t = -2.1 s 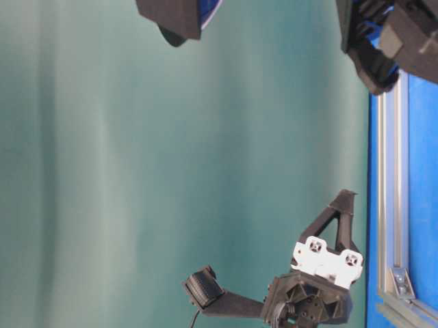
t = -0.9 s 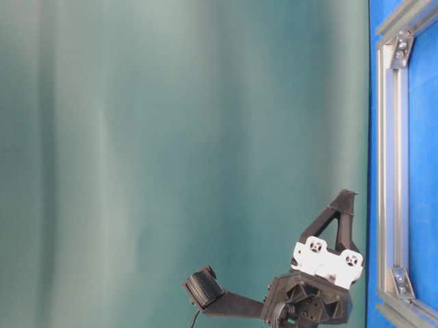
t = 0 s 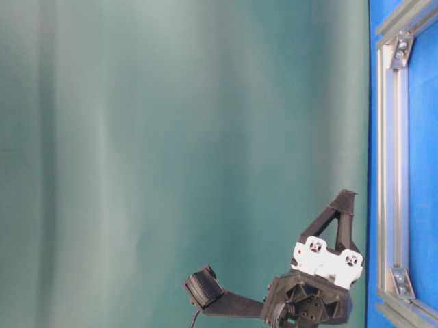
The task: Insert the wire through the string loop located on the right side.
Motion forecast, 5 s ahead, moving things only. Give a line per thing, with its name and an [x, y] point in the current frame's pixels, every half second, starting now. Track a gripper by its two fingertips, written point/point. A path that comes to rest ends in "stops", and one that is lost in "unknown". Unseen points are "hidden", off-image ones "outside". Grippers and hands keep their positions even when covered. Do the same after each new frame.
left gripper: [350, 192]/[348, 191] [350, 192]/[348, 191] [350, 192]/[348, 191] [350, 192]/[348, 191] [350, 192]/[348, 191] [350, 192]/[348, 191] [350, 192]/[348, 191] [350, 192]/[348, 191] [350, 192]/[348, 191] [382, 182]/[380, 181] [414, 174]/[411, 173]

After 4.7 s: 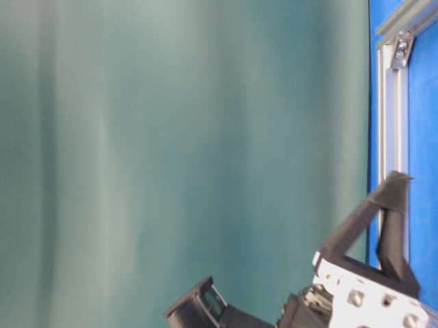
left gripper: [402, 175]/[400, 174] [422, 174]/[418, 173] [388, 61]/[386, 60] [393, 7]/[390, 6] outside outside outside outside outside outside outside

